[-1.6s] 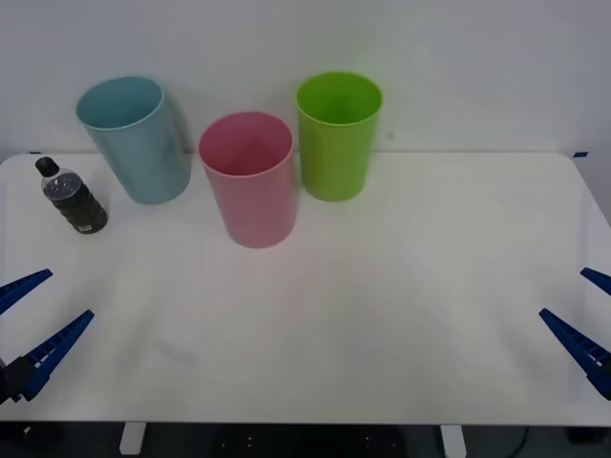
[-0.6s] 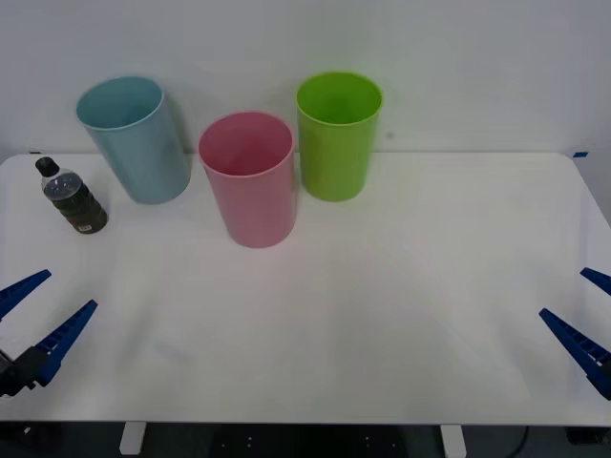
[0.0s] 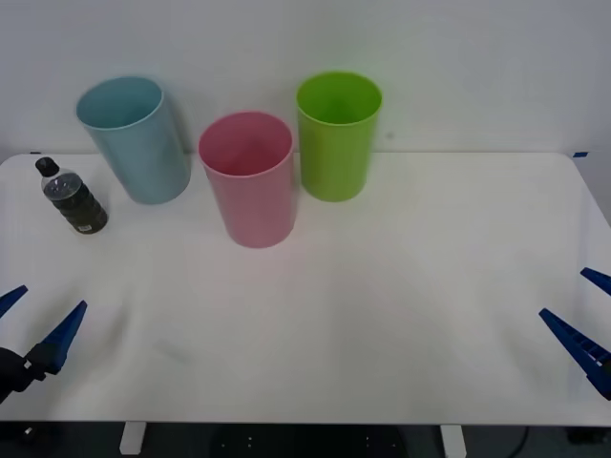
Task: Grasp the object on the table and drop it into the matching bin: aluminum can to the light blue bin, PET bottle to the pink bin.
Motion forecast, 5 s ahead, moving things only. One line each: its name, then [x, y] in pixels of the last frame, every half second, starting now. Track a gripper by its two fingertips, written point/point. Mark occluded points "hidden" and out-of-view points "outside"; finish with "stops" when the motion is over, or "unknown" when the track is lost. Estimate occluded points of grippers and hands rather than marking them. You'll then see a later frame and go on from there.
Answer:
PET bottle with black cap and dark label: [73, 198] [73, 198] [73, 198] [73, 198] [73, 198] [72, 198] [72, 198] [73, 198] [74, 197] [79, 196] [85, 199]
robot's left gripper: [79, 303]/[25, 289] [60, 296]/[2, 294] [76, 265]/[23, 268] [92, 236]/[42, 241] [96, 219]/[45, 226] [102, 207]/[51, 215] [93, 197]/[41, 207] [101, 193]/[49, 202] [91, 195]/[60, 200] [84, 197]/[76, 198] [91, 202]/[84, 203]

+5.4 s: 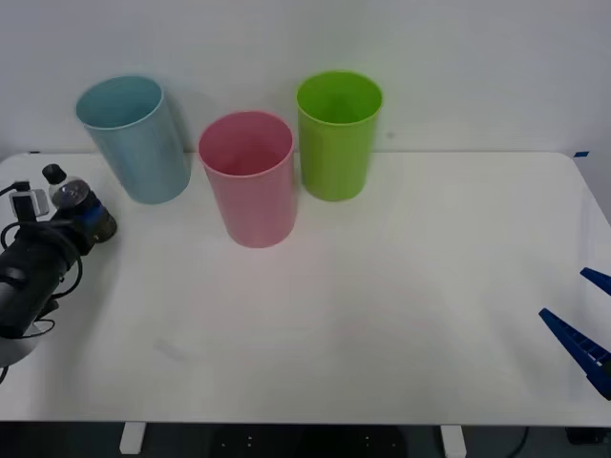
PET bottle with black cap and dark label: [81, 205] [72, 202] [69, 171] [70, 123] [107, 78] [176, 65] [219, 62] [222, 64] [233, 107] [247, 159] [256, 184]
robot's left gripper: [87, 207]/[80, 208] [79, 207]/[71, 208] [80, 172]/[73, 173] [81, 123]/[74, 124] [116, 78]/[110, 78] [186, 70]/[181, 68] [229, 68]/[223, 65] [230, 71]/[225, 68] [221, 74]/[216, 71] [234, 81]/[204, 64] [230, 85]/[196, 68]

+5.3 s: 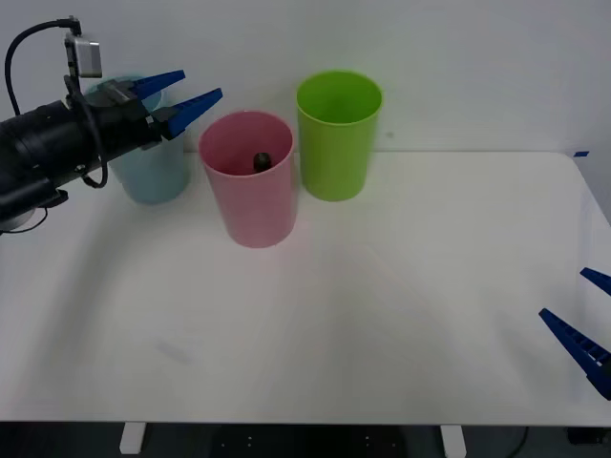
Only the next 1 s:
robot's left gripper: [214, 91]/[180, 74] [155, 125]/[121, 107] [71, 180]/[35, 154]

